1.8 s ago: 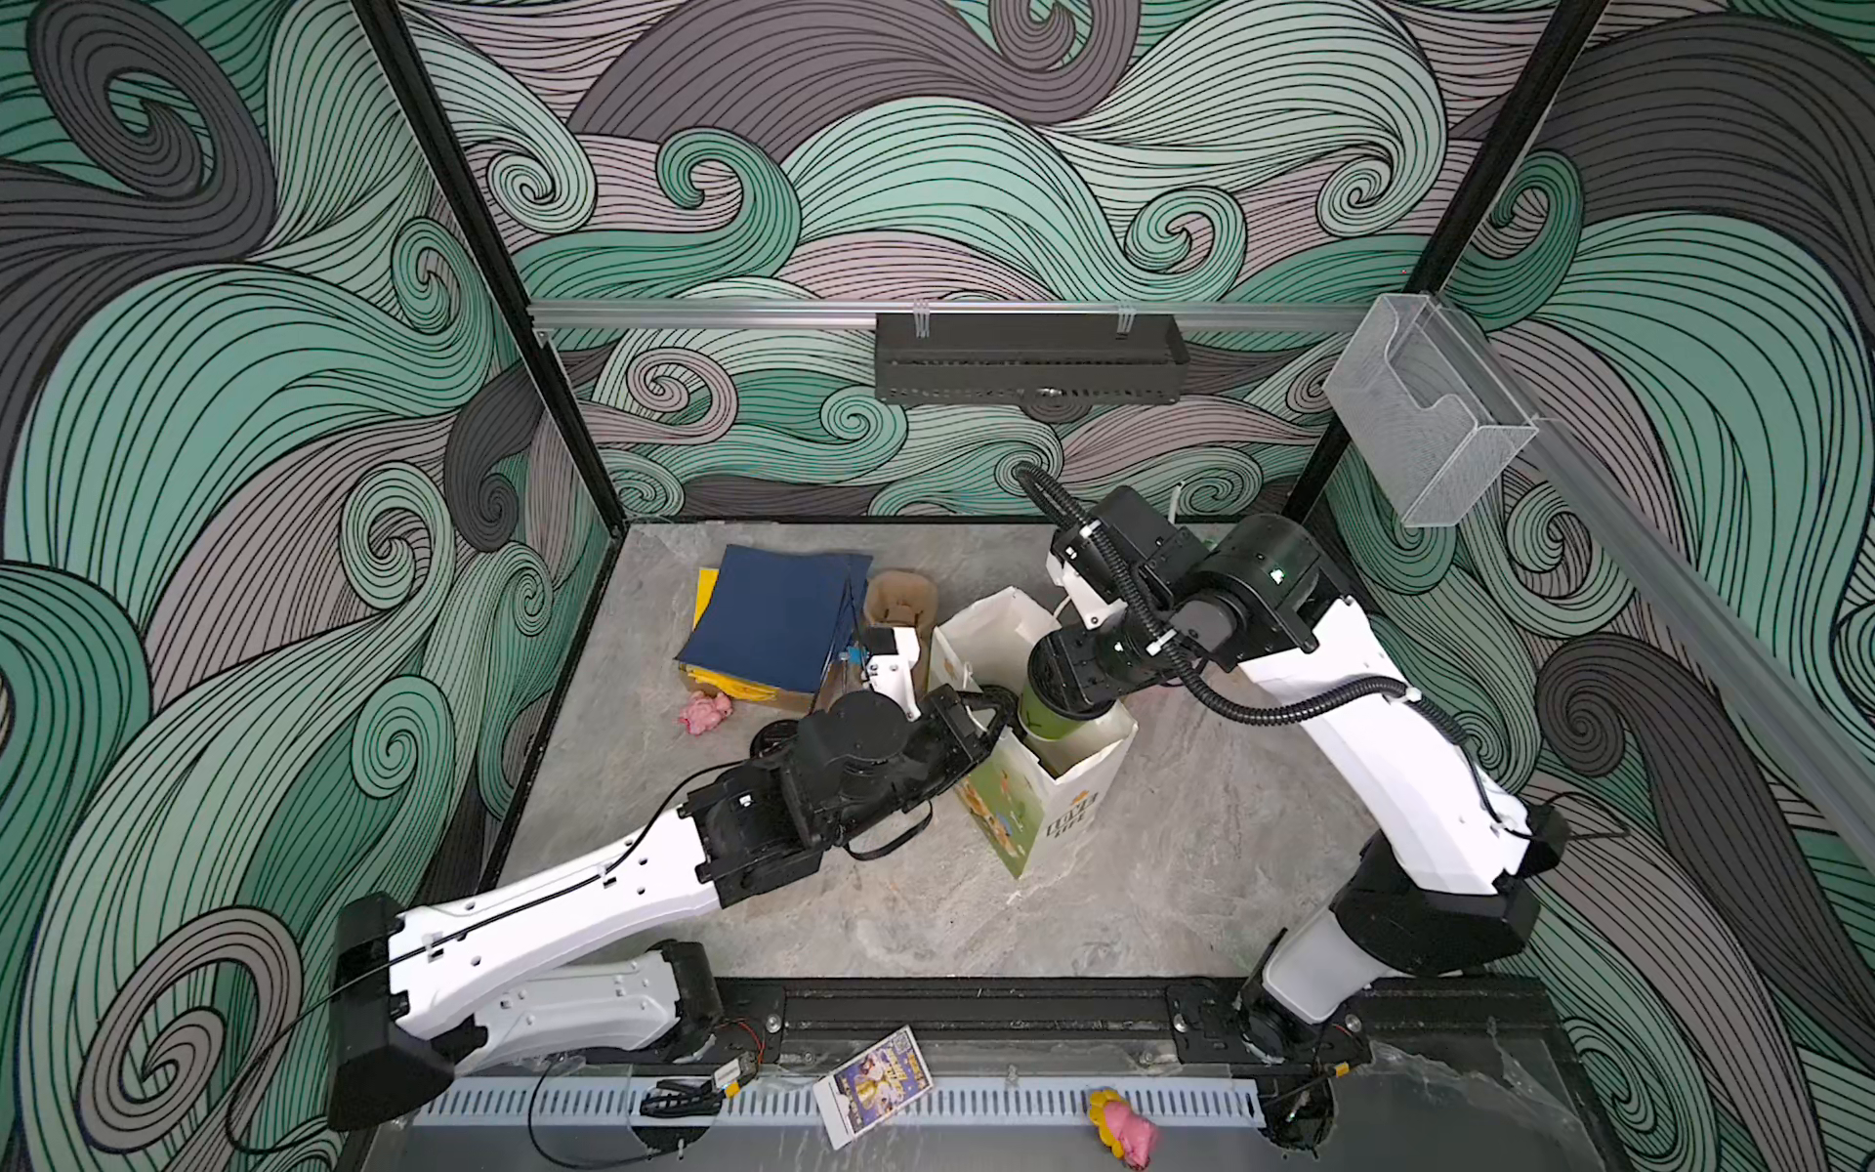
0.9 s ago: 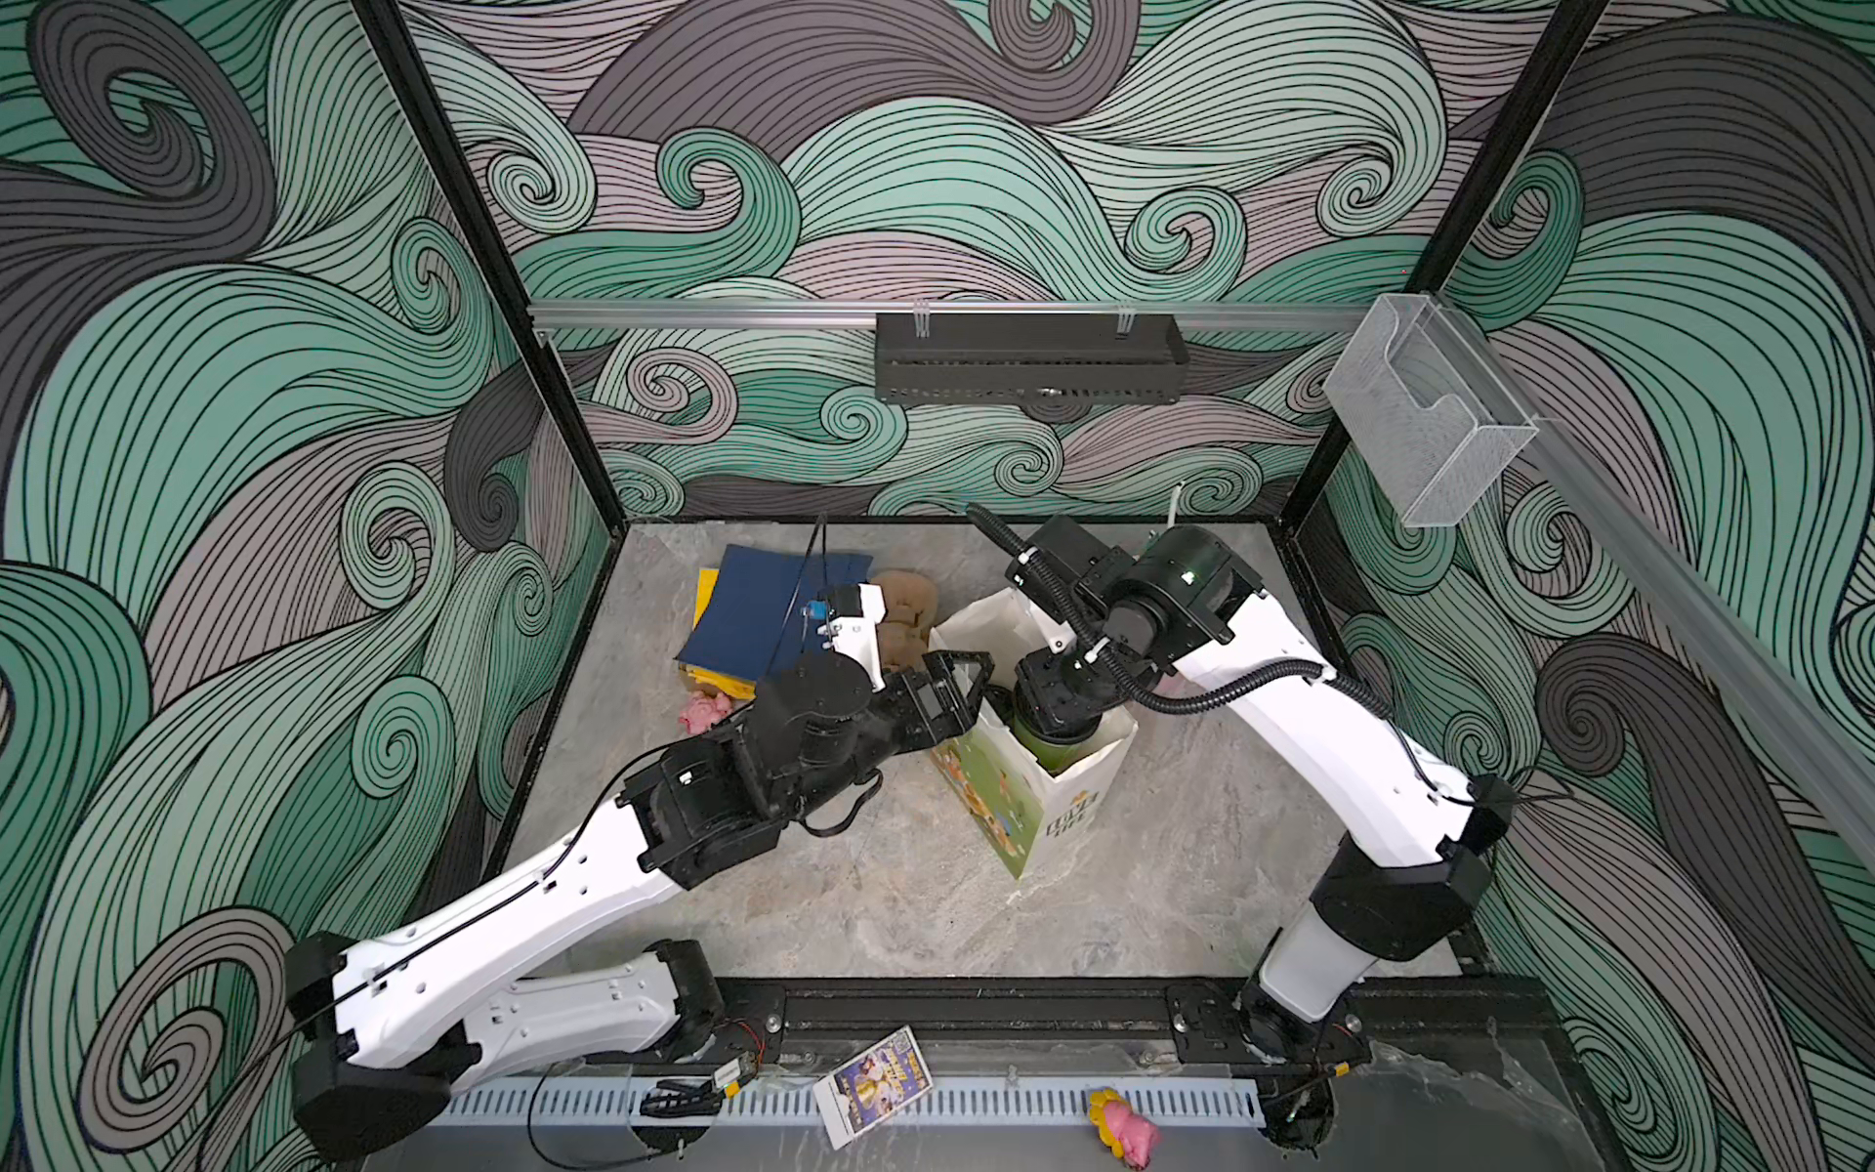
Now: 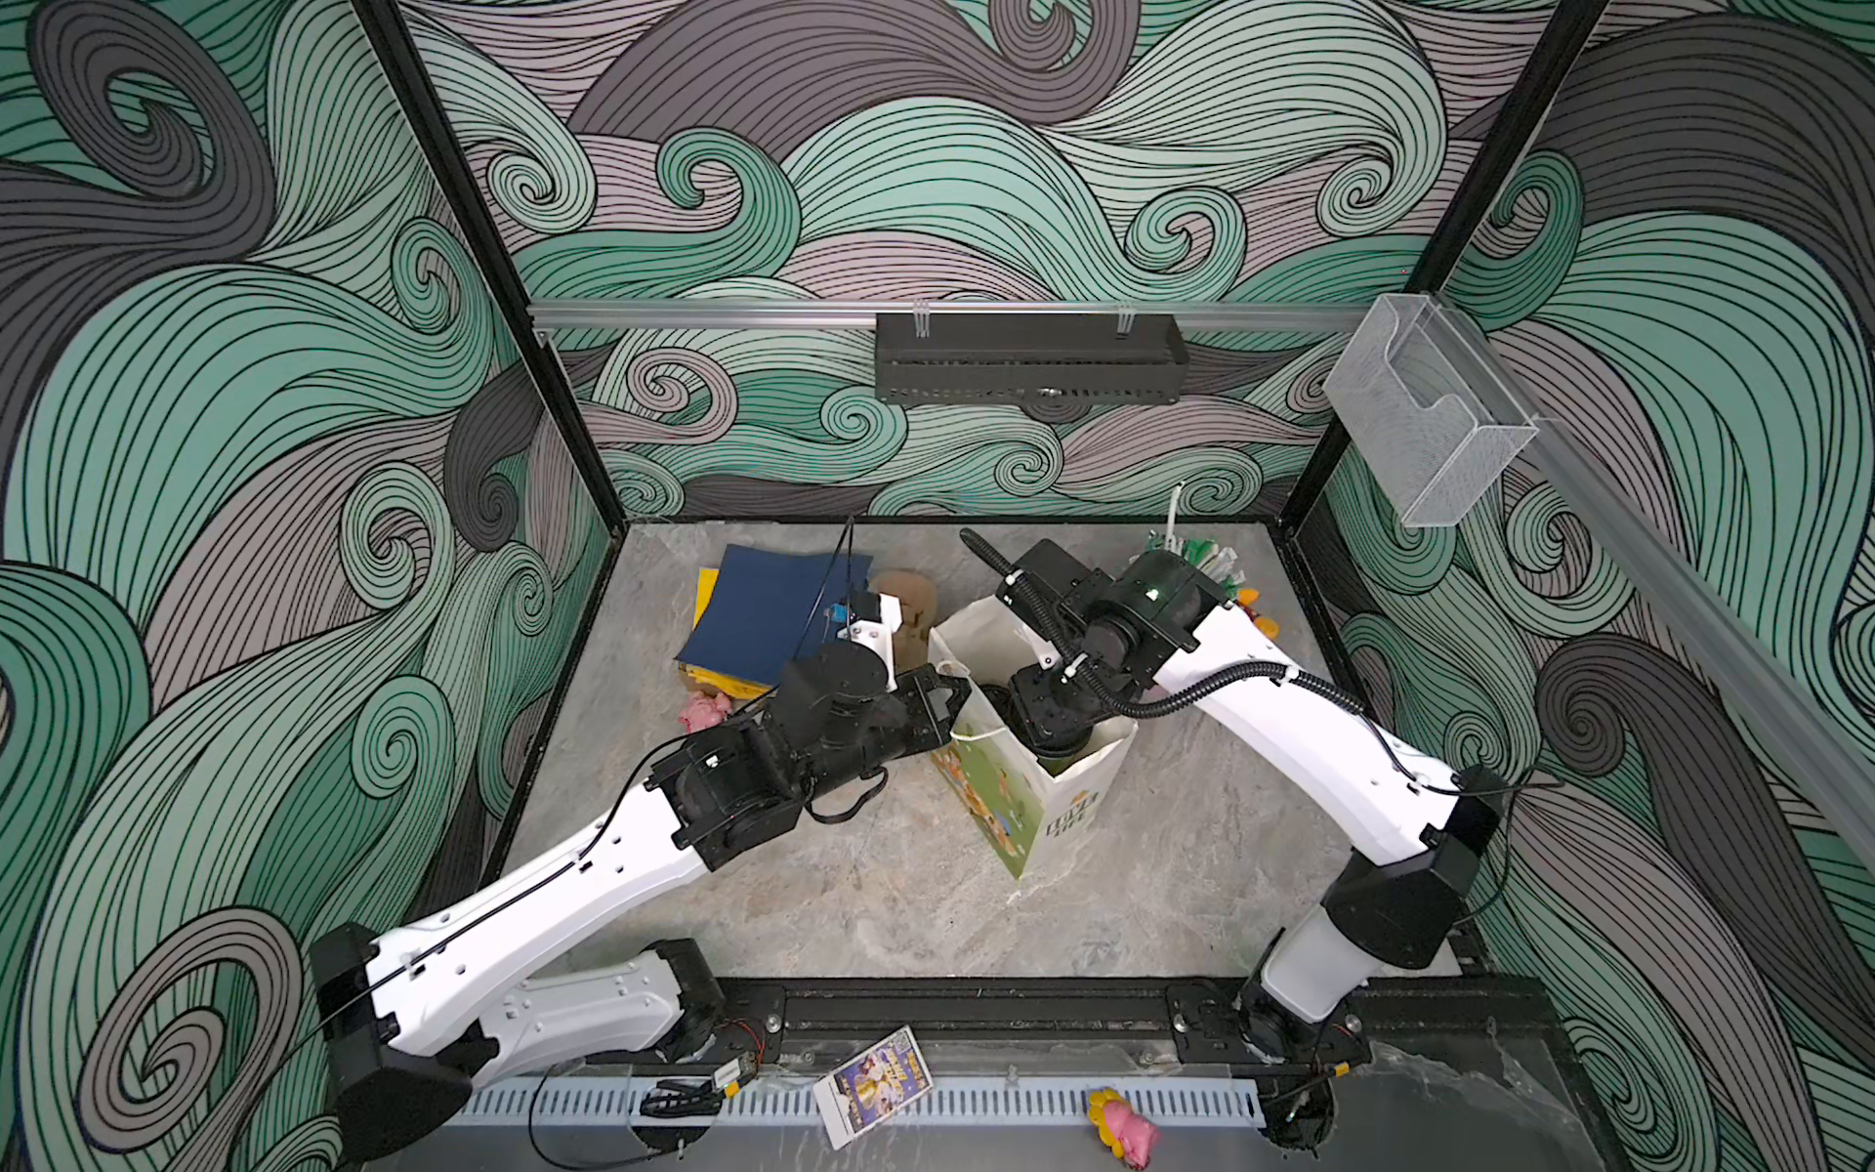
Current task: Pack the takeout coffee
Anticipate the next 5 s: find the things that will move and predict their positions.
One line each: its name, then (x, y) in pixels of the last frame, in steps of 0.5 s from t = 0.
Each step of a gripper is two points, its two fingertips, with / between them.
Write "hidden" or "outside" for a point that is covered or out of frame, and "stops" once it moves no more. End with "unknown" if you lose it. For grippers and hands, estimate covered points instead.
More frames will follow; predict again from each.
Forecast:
robot's right gripper: (1028, 726)/(1077, 708) (1020, 736)/(1068, 715) (1013, 742)/(1059, 720) (1019, 735)/(1065, 710) (1014, 746)/(1058, 720) (1016, 755)/(1059, 730) (1013, 758)/(1056, 734) stops

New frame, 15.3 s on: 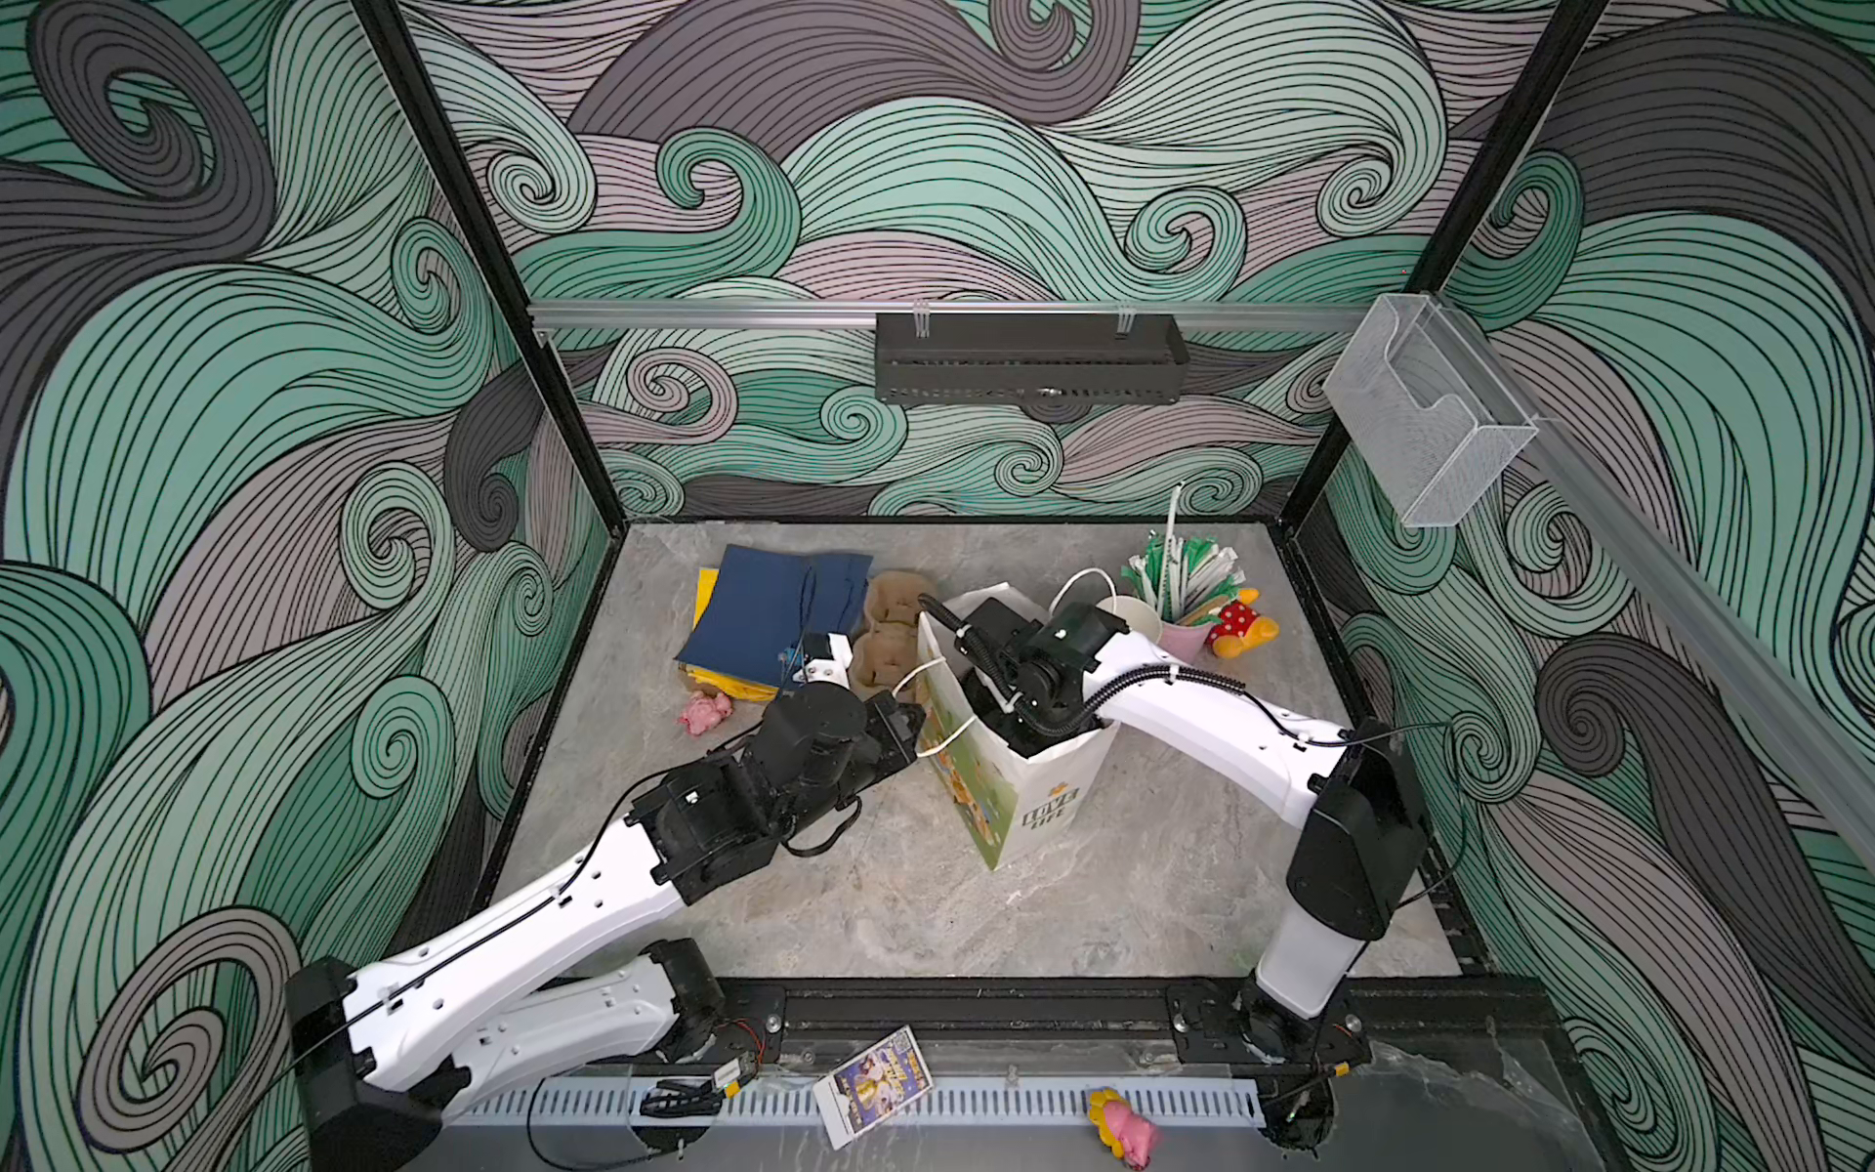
white wrapped straw: (1172, 557) (1172, 557) (1172, 557) (1172, 557) (1172, 557) (1171, 557) (1168, 560) (1166, 563) (1167, 562) (1174, 556) (1205, 537)
robot's left gripper: (919, 711)/(920, 710) (914, 713)/(915, 712) (912, 714)/(913, 713) (905, 720)/(919, 711) (887, 708)/(937, 690) (871, 686)/(926, 671) stops
robot's right gripper: (995, 772)/(1056, 739) (993, 760)/(1058, 727) (993, 734)/(1057, 704) (1008, 675)/(1070, 642) (1188, 620)/(1253, 620) (1164, 547)/(1203, 548) (1162, 521)/(1188, 521) (1167, 519)/(1182, 518) (1173, 517)/(1177, 517) (1187, 503)/(1191, 503) (1226, 479)/(1229, 480)

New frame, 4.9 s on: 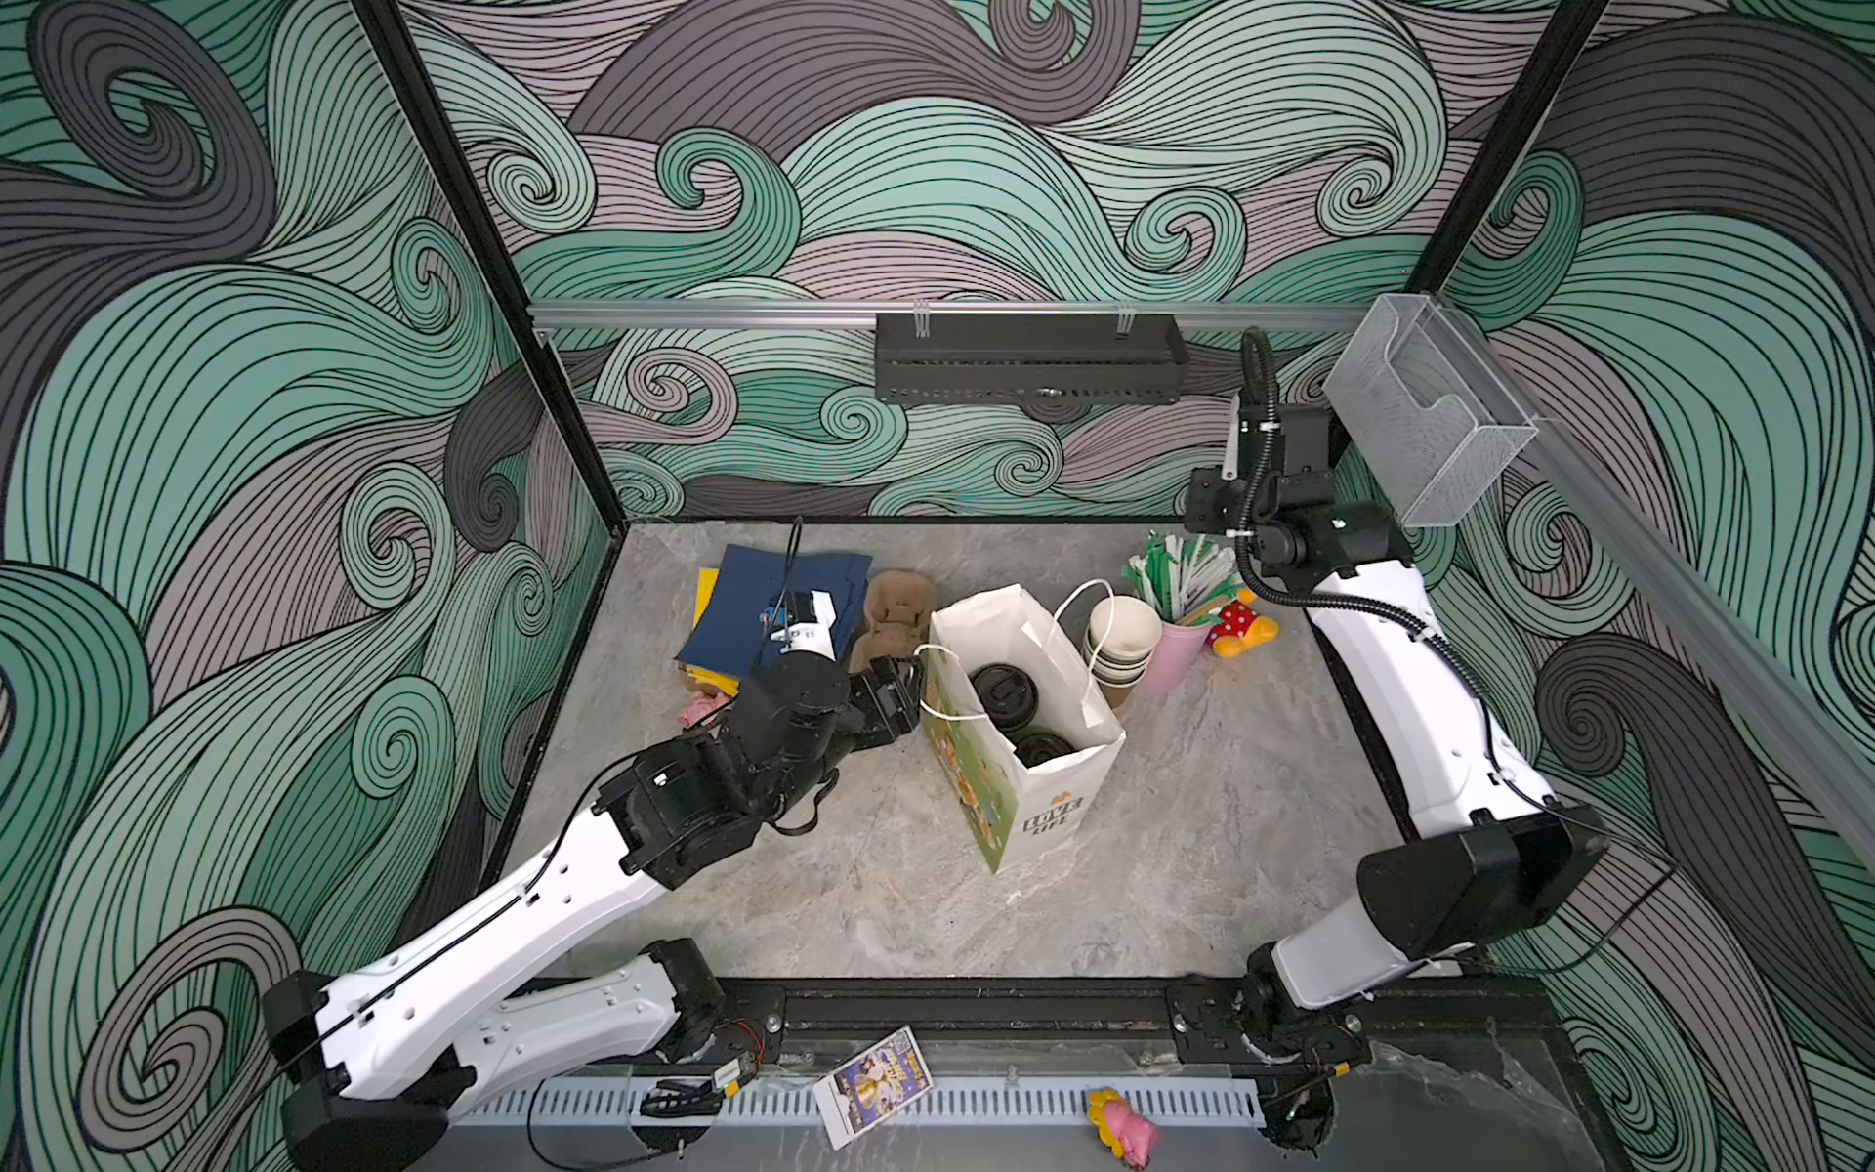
white wrapped straw: (1195, 542) (1244, 519) (1154, 549) (1047, 653) (1004, 697) hidden hidden hidden hidden hidden hidden
robot's left gripper: (866, 678)/(919, 662) (882, 682)/(937, 670) (904, 682)/(931, 677) (918, 680)/(920, 679) stops
robot's right gripper: (1217, 485)/(1220, 485) (1264, 478)/(1267, 478) (1192, 493)/(1193, 493) (1031, 607)/(1033, 606) (991, 667)/(996, 665) (999, 639)/(1033, 626) (1219, 578)/(1257, 584) (1205, 589)/(1231, 598) (1206, 590)/(1217, 594) (1218, 589)/(1219, 590) (1232, 580)/(1233, 580)

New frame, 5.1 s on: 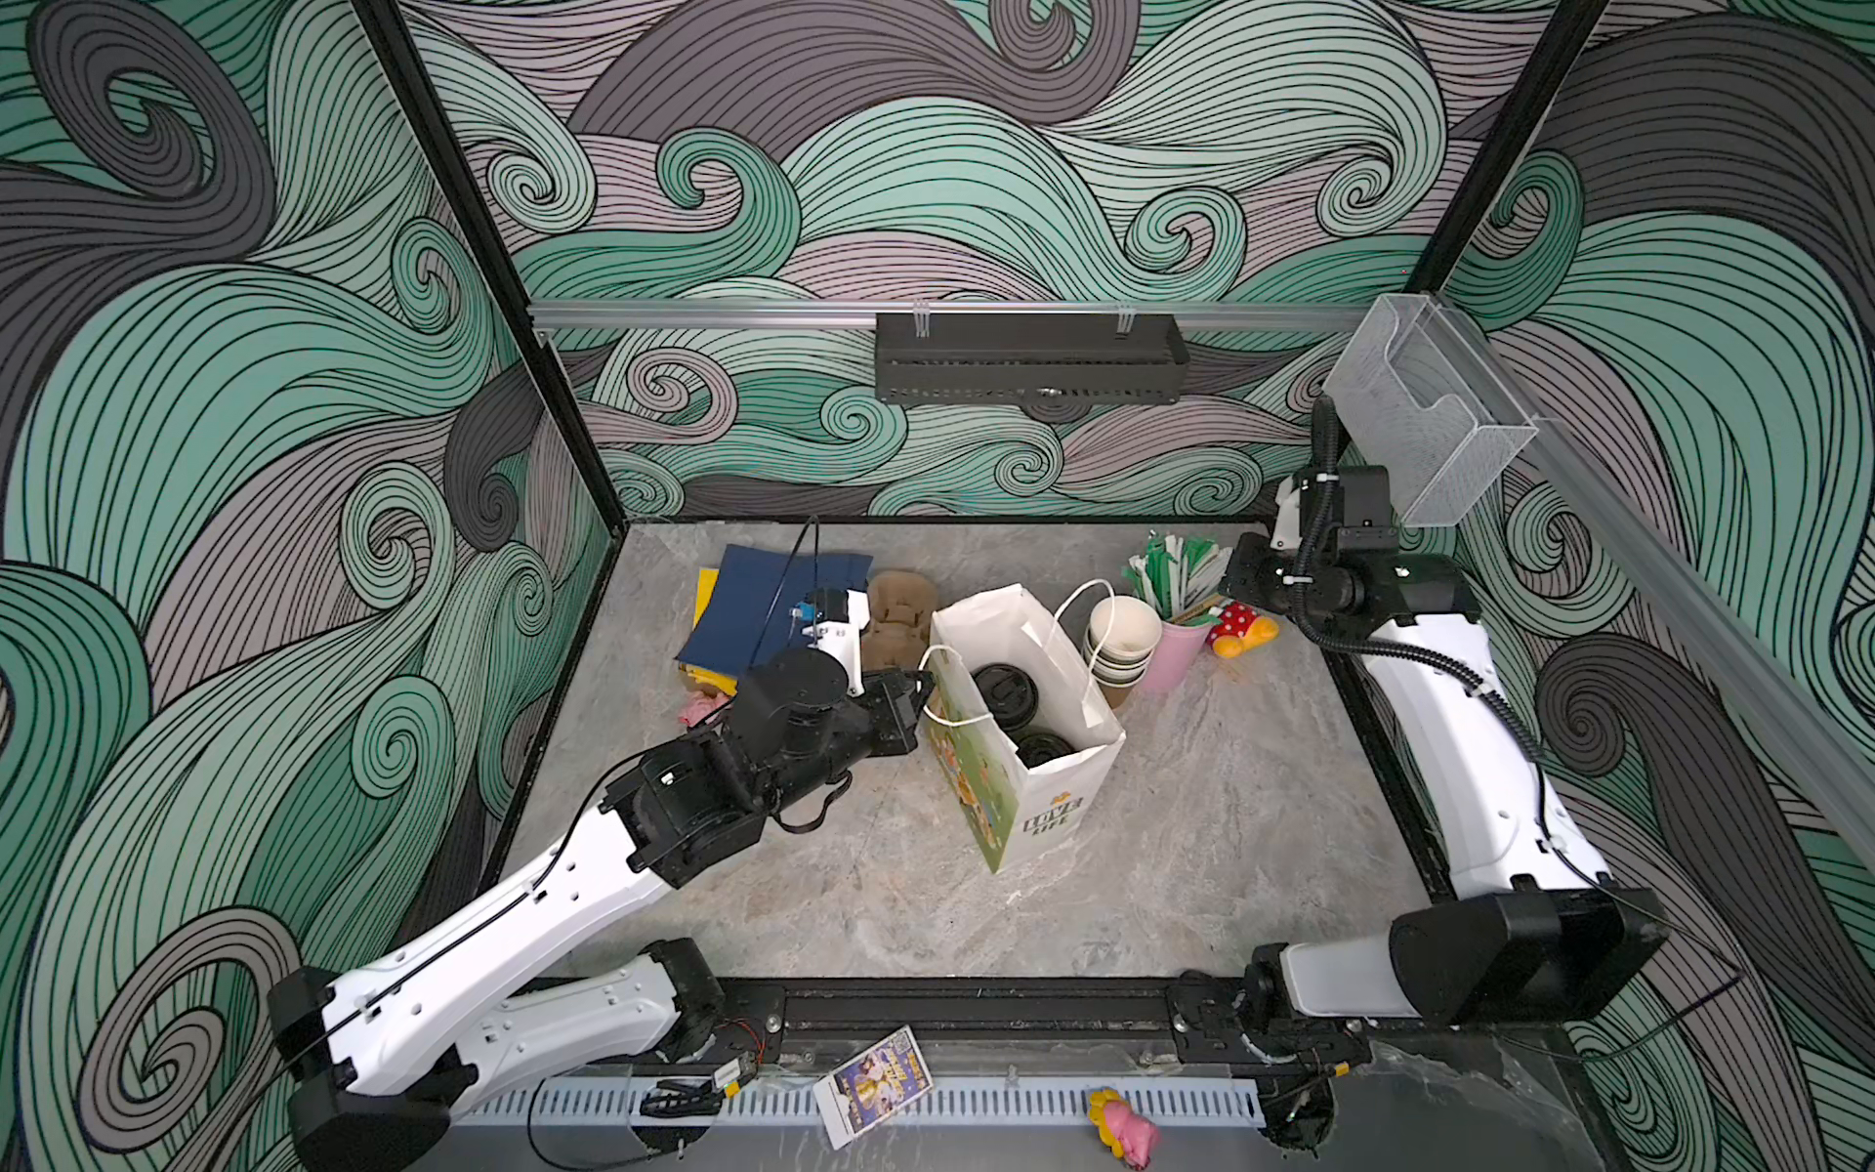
wooden stirrer: (1207, 604) (1274, 571) (1247, 691) (1213, 794) (1183, 812) (1178, 779) (1181, 797) (1178, 794) (1169, 765) (1160, 721) (1163, 706)
robot's left gripper: (929, 679)/(930, 678) (930, 680)/(932, 679) (875, 646)/(927, 654) (1090, 712)/(1127, 787) (1148, 780)/(1167, 863) (1141, 789)/(1157, 846) (1148, 766)/(1165, 825) (1161, 802)/(1164, 816) (1161, 793)/(1162, 796) (1177, 738)/(1179, 740) (1181, 722)/(1183, 723)
robot's right gripper: (1238, 573)/(1239, 573) (1325, 541)/(1326, 541) (1320, 654)/(1321, 654) (1262, 751)/(1263, 751) (1227, 770)/(1228, 770) (1210, 745)/(1211, 745) (1216, 755)/(1217, 755) (1215, 750)/(1216, 750) (1216, 735)/(1243, 722) (1184, 698)/(1208, 687) (1150, 689)/(1163, 681)

